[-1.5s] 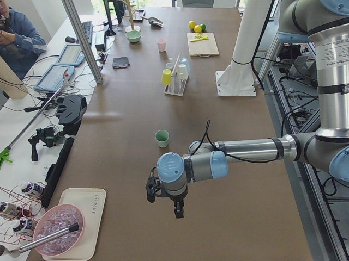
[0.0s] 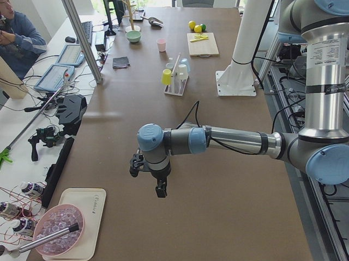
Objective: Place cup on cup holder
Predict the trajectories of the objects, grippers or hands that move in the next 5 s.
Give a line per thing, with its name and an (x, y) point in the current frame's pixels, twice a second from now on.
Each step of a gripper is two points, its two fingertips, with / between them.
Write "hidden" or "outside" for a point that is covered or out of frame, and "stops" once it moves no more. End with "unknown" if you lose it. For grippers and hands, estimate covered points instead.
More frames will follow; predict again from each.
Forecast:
robot's left gripper: (160, 188)/(163, 169) (151, 175)/(155, 157) (143, 164)/(148, 148) (144, 153)/(149, 139) (139, 149)/(145, 137) (143, 142)/(150, 130) (144, 140)/(153, 129) (146, 137)/(156, 127) (151, 138)/(161, 129) (154, 139)/(165, 131) (153, 140)/(165, 132)
robot's right gripper: (174, 1)/outside (173, 0)/outside (166, 1)/outside (157, 11)/(156, 7) (153, 25)/(151, 20) (145, 32)/(144, 26) (143, 41)/(143, 35) (147, 44)/(147, 38) (150, 45)/(149, 40) (154, 50)/(153, 45) (155, 50)/(153, 45)

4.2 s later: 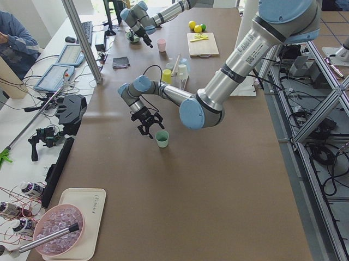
robot's left gripper: (153, 139)/(164, 130) (154, 140)/(165, 132) (154, 140)/(166, 132) (156, 141)/(168, 134) (155, 142)/(168, 136) (156, 142)/(169, 136) (157, 143)/(170, 137) stops
robot's right gripper: (152, 48)/(151, 43) (155, 50)/(153, 45) (156, 51)/(154, 45) (158, 49)/(155, 44) (160, 49)/(157, 44) (161, 50)/(157, 45) stops

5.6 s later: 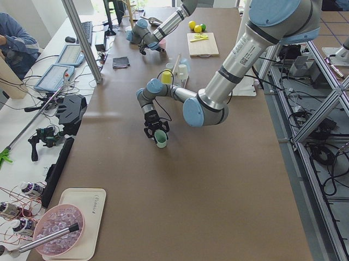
green cup: (160, 139) (163, 128) (165, 118) (165, 104) (164, 88) (171, 79) (177, 72) (184, 73) (189, 73) (189, 72) (187, 68)
pink cup: (161, 45) (161, 45) (161, 45) (161, 45) (160, 43) (154, 36) (149, 29) (150, 26) (150, 24) (147, 25) (146, 29)
robot's left gripper: (156, 143)/(166, 140) (153, 135)/(163, 131) (160, 124)/(169, 120) (160, 111)/(168, 107) (160, 95)/(168, 89) (162, 82)/(170, 77) (174, 78)/(181, 74) (182, 78)/(188, 74) (185, 81)/(190, 76) (183, 76)/(189, 72) (181, 71)/(186, 66)
robot's right gripper: (164, 51)/(160, 46) (164, 51)/(160, 46) (164, 51)/(160, 46) (164, 50)/(161, 47) (163, 50)/(160, 46) (156, 45)/(153, 41) (148, 35)/(145, 32) (150, 27)/(146, 24) (151, 30)/(146, 26) (146, 30)/(142, 27) (144, 32)/(139, 28)

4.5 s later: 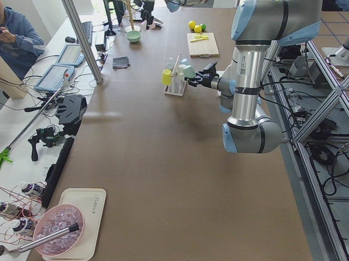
green cup: (189, 72) (187, 68) (184, 64) (182, 64) (181, 64) (181, 65) (181, 65) (181, 71) (180, 78) stops
pink cup: (147, 25) (146, 29) (145, 32) (151, 37) (155, 41) (158, 45) (161, 49) (164, 51) stops
robot's left gripper: (183, 76)/(189, 71) (181, 71)/(186, 66) (179, 70)/(184, 65) (176, 69)/(182, 65) (176, 71)/(181, 67) (176, 70)/(182, 66) (176, 71)/(182, 66) (176, 71)/(182, 67) (176, 73)/(184, 66) (175, 69)/(184, 62) (170, 61)/(179, 56)
robot's right gripper: (146, 30)/(141, 27) (144, 32)/(138, 29) (144, 36)/(138, 33) (151, 39)/(144, 37) (156, 42)/(149, 42) (159, 46)/(152, 46) (160, 48)/(153, 48) (163, 53)/(156, 53) (170, 52)/(162, 53) stops

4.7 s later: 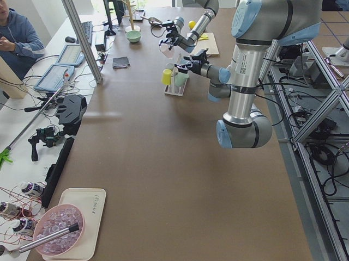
robot's left gripper: (175, 65)/(183, 59) (169, 62)/(177, 56) (159, 74)/(167, 66) (145, 101)/(150, 90) (136, 148)/(134, 133) (138, 192)/(137, 173) (144, 213)/(145, 191) (146, 213)/(149, 190) (147, 207)/(149, 185) (149, 204)/(149, 182) (153, 206)/(152, 184)

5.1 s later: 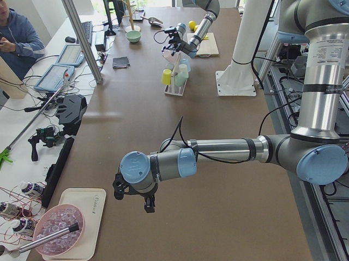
robot's right gripper: (171, 56)/(163, 57) (173, 54)/(162, 56) (169, 51)/(158, 52) (150, 44)/(141, 42) (137, 43)/(132, 38) (146, 41)/(144, 34) (163, 32)/(161, 25) (167, 17)/(165, 10) (169, 9)/(169, 4) stops

